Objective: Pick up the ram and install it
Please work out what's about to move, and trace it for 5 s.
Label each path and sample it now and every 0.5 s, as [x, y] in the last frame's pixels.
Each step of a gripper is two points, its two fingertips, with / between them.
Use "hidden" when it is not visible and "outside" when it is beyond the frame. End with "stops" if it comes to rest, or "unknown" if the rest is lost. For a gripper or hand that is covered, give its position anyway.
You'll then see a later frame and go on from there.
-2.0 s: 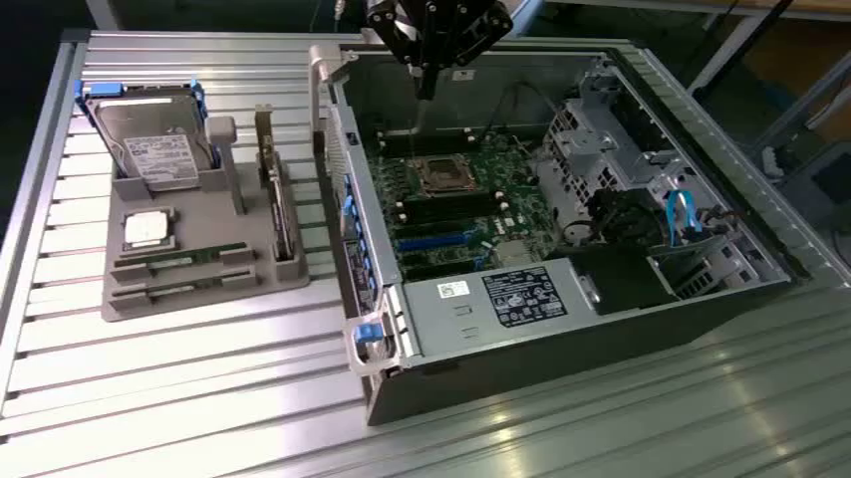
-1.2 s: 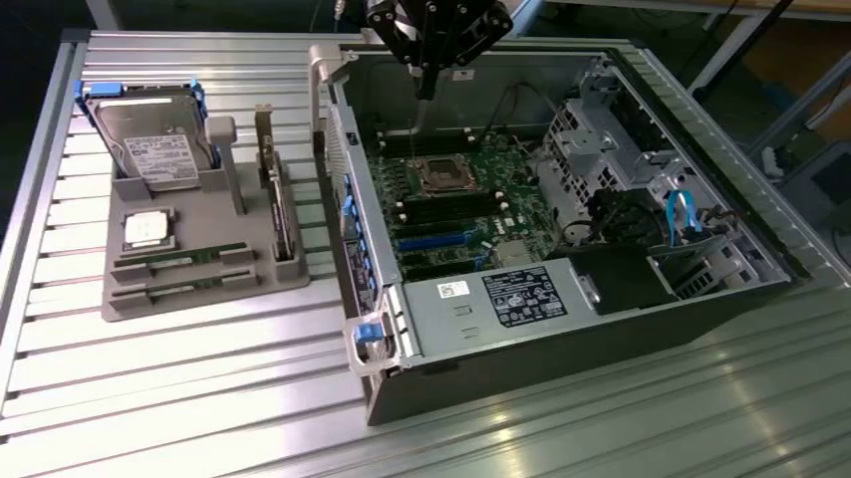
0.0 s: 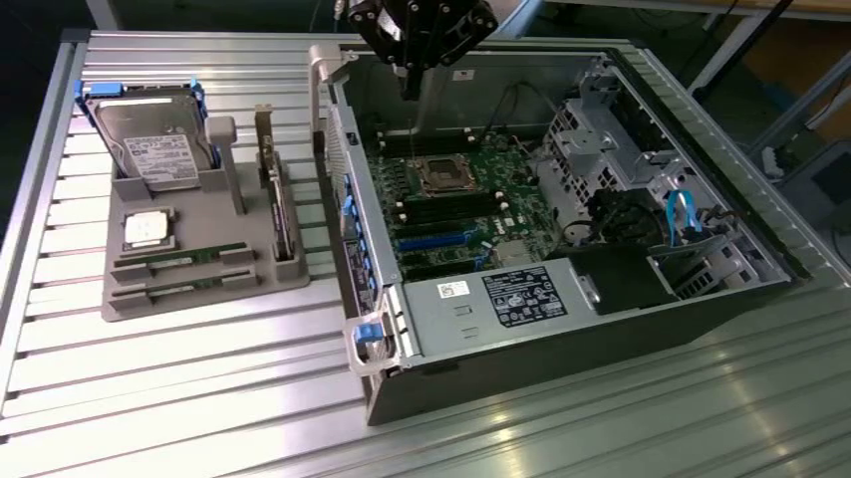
gripper: [380, 107]/[380, 107] [368, 108]/[368, 108] [361, 108]/[360, 108] [355, 108]/[355, 108] [350, 109]/[350, 109] [338, 109]/[338, 109] [324, 110]/[324, 110] [311, 110]/[310, 110] [292, 111]/[292, 111] [274, 112]/[274, 112] [261, 113]/[260, 113]

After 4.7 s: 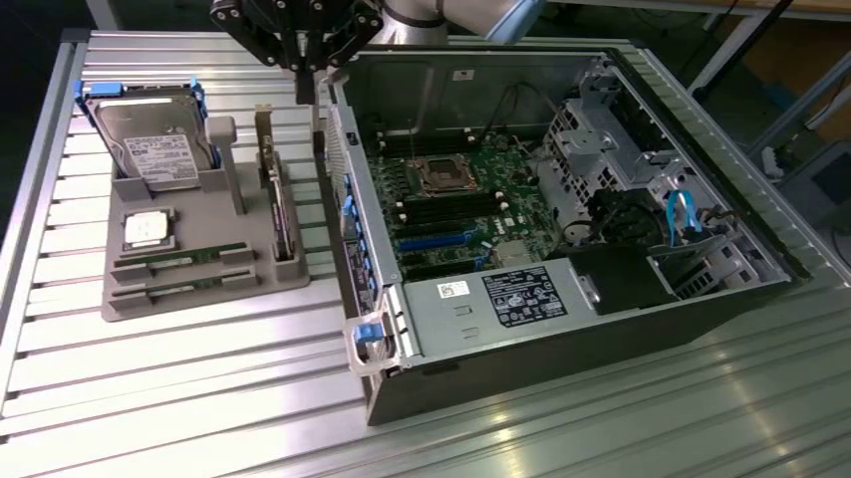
gripper: [269, 112]/[269, 112] [255, 113]/[255, 113] [245, 113]/[245, 113] [236, 114]/[235, 114] [226, 115]/[226, 115] [213, 116]/[213, 116] [196, 118]/[196, 118] [182, 119]/[182, 119] [164, 121]/[164, 121] [155, 121]/[154, 121] [141, 122]/[140, 122]

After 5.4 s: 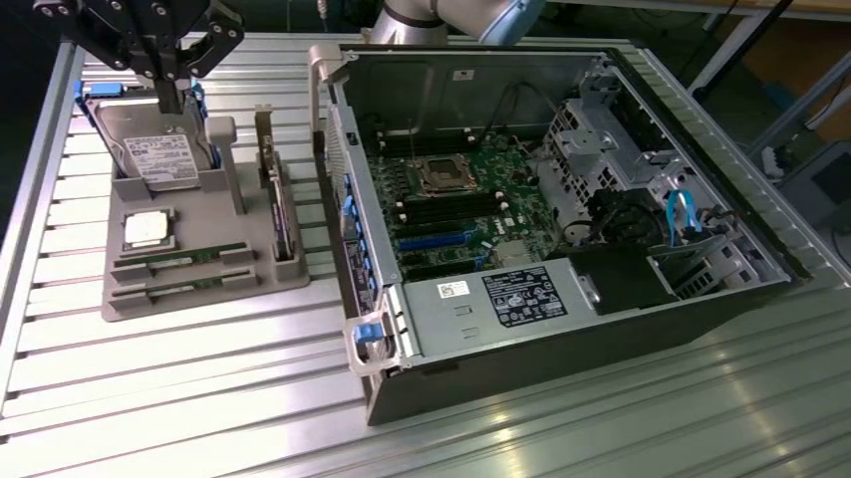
gripper: [137, 122]/[136, 122] [134, 122]/[133, 122] [130, 121]/[130, 121] [128, 121]/[128, 121] [116, 121]/[116, 121] [104, 122]/[103, 122] [103, 124]/[103, 124] [102, 131]/[102, 131] stops

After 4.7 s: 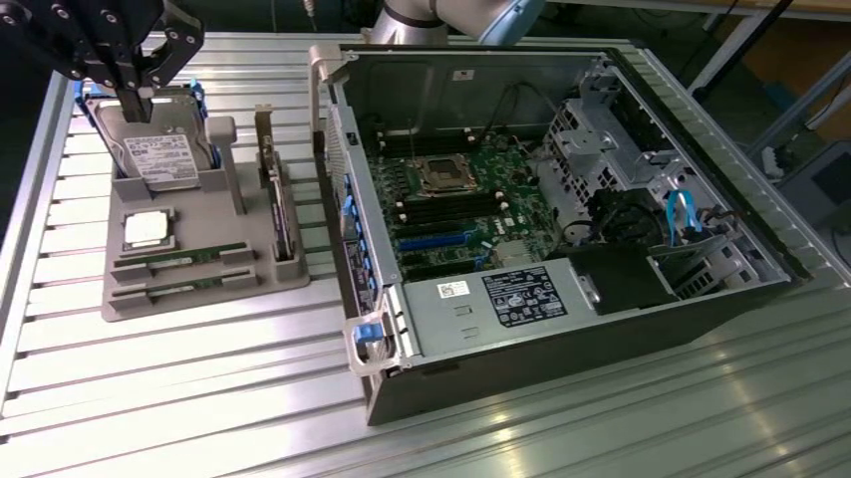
gripper: [102, 131]/[102, 131] [102, 131]/[102, 131] [102, 134]/[101, 134] [100, 143]/[100, 143] [100, 144]/[99, 144] [100, 144]/[99, 144] [99, 144]/[99, 144] [97, 146]/[97, 146] stops

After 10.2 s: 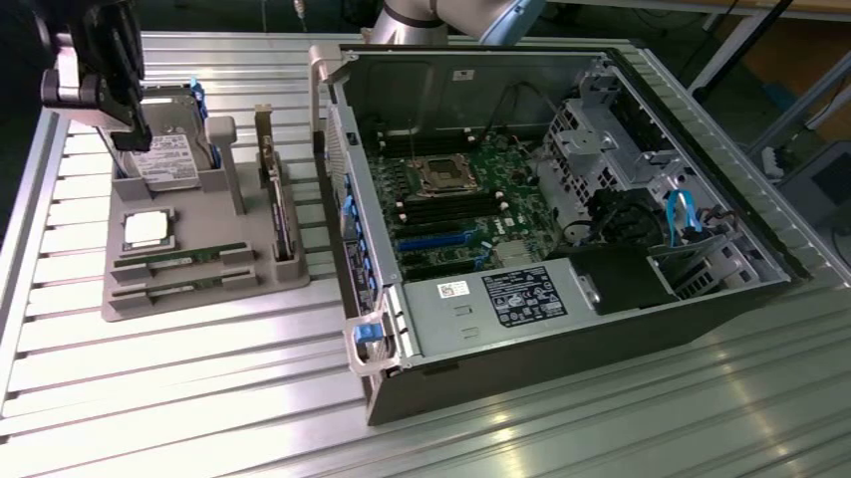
gripper: [98, 160]/[98, 160] [103, 167]/[103, 168] [104, 170]/[104, 170] [104, 171]/[104, 172] [105, 171]/[104, 172] [105, 171]/[104, 172] [106, 168]/[104, 175] stops

